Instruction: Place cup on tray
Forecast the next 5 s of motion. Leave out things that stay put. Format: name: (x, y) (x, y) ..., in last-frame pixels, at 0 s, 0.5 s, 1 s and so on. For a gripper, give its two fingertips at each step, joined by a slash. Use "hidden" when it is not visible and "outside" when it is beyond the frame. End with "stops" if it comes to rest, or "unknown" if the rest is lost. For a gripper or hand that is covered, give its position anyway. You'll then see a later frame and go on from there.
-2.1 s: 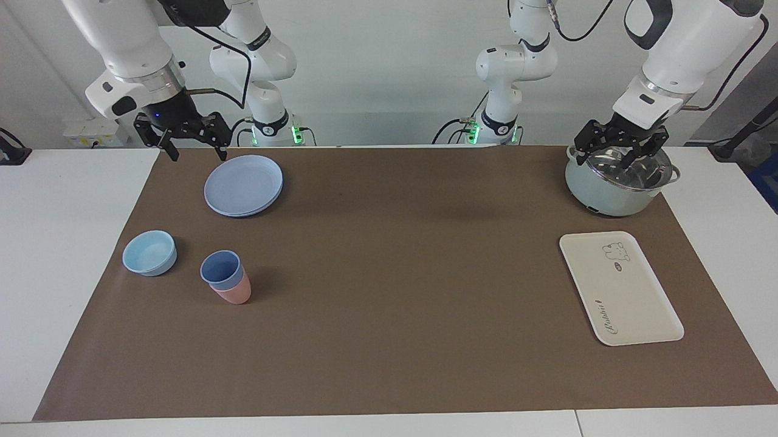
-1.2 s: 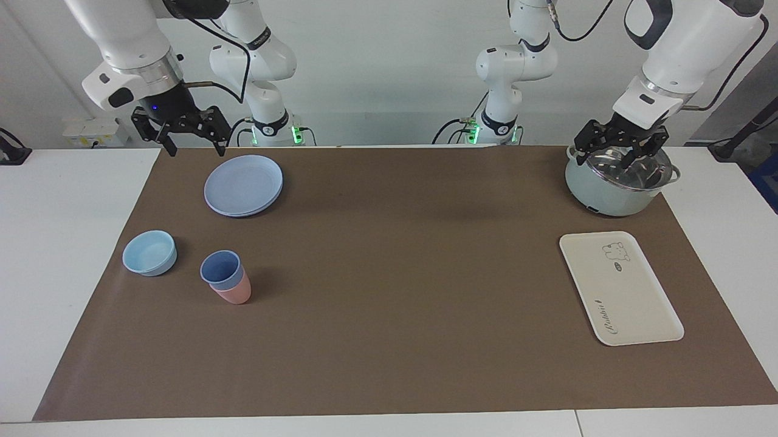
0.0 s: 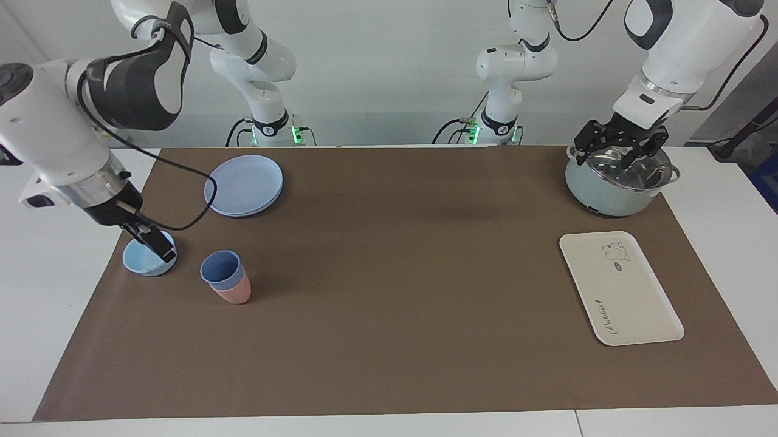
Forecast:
blue cup: (225, 274) (225, 274) (225, 274) (236, 270) (247, 266) (285, 249) (331, 219) (368, 200) (390, 196) stops
pink cup: (230, 283) (230, 283) (230, 283) (241, 279) (252, 276) (289, 260) (333, 233) (368, 216) (388, 213) stops
robot's left gripper: (582, 161)/(623, 164) (582, 161)/(623, 164) (582, 161)/(623, 164) (582, 161)/(623, 164) (582, 161)/(623, 164) (582, 161)/(623, 164) (582, 161)/(623, 164) (577, 159)/(618, 161) (488, 168)/(525, 164) (418, 175)/(449, 174) (401, 187)/(426, 186)
robot's right gripper: (146, 239)/(170, 258) (171, 283)/(176, 311) (198, 283)/(203, 311) (227, 275)/(232, 302) (245, 271)/(250, 295) (278, 259)/(284, 283) (339, 216)/(347, 241) (362, 204)/(371, 230) (381, 205)/(387, 231) stops

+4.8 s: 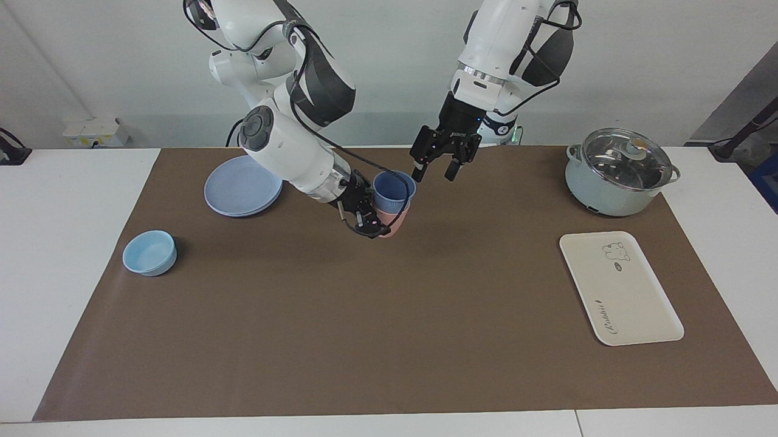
blue cup: (391, 197) (392, 195) (393, 187) (420, 173) (503, 192) (591, 226) (619, 251) (618, 258) stops
pink cup: (389, 214) (389, 214) (388, 215) (382, 216) (324, 236) (261, 258) (236, 267) (230, 270) stops
robot's left gripper: (414, 181)/(443, 180) (396, 192)/(413, 191) (406, 189)/(408, 189) (427, 155)/(429, 155) (518, 187)/(520, 187) (614, 218)/(615, 217) (635, 255)/(637, 255) (629, 254)/(643, 252) (613, 214)/(654, 217) (546, 200)/(584, 204) (561, 169)/(602, 173)
robot's right gripper: (380, 206)/(386, 231) (380, 206)/(386, 231) (378, 207)/(384, 232) (377, 207)/(383, 233) (327, 231)/(326, 259) (260, 252)/(253, 278) (236, 262)/(227, 288) (237, 263)/(230, 289) (223, 258)/(218, 287) (188, 238)/(198, 260) (216, 192)/(246, 201)

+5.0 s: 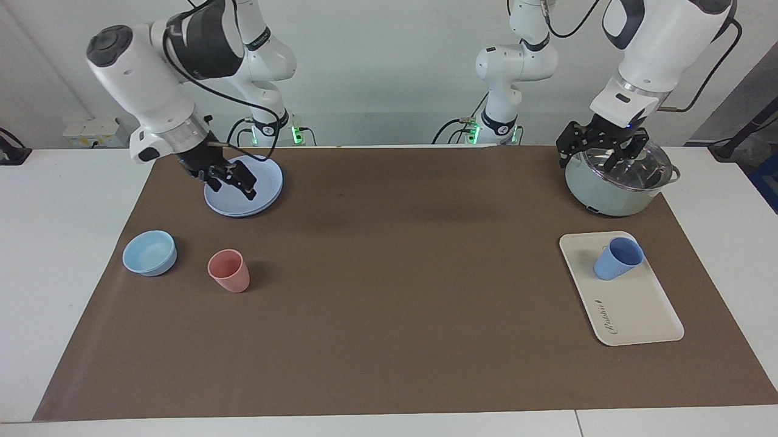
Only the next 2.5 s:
robot's left gripper: (563, 166)/(605, 169) (566, 158)/(608, 162) (568, 153)/(610, 156) stops
robot's right gripper: (219, 190)/(250, 198) (216, 180)/(258, 183) (196, 167)/(242, 167) stops

